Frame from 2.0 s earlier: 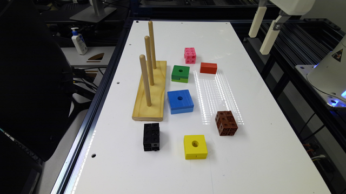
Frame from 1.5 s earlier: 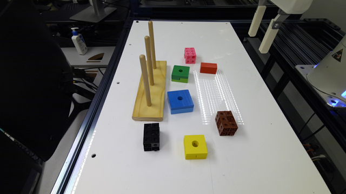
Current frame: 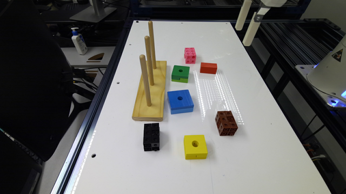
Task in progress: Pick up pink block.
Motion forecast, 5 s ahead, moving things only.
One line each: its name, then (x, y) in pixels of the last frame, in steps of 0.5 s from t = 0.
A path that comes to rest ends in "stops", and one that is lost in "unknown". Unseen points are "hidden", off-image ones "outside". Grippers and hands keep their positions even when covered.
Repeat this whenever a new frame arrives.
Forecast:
gripper: (241, 34) (229, 31) (214, 28) (212, 25) (211, 23) (204, 19) (202, 20) (203, 24) (201, 21) (197, 22) (195, 33)

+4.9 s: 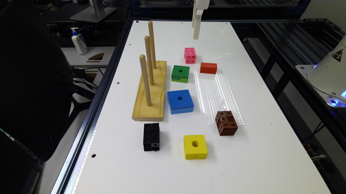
gripper: (196, 29) (194, 35) (194, 40) (193, 47) (192, 53) (190, 53) (189, 53) stops

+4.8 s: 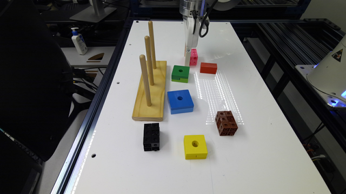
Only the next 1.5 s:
pink block: (191, 57) (191, 53) (192, 45) (195, 34)
gripper: (188, 57) (188, 54) (188, 47) (189, 37)

